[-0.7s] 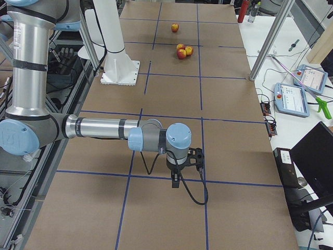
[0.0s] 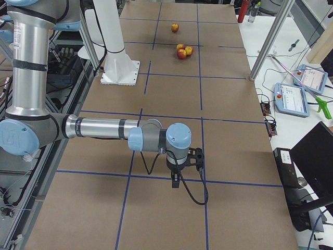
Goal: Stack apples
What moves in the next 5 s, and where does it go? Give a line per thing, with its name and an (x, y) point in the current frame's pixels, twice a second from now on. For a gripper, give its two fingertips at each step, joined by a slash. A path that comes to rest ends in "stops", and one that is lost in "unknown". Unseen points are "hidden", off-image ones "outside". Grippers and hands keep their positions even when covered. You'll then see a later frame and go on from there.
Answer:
red-yellow apple: (175, 28) (175, 28) (175, 28) (175, 28) (175, 28) (175, 28) (175, 28) (179, 28) (183, 29) (184, 34) (184, 41)
right gripper: outside outside outside outside outside (177, 26)/(177, 22) (175, 29)/(176, 26) (179, 30)/(180, 26) (183, 31)/(183, 27) (184, 37)/(184, 33) (184, 43)/(184, 39)

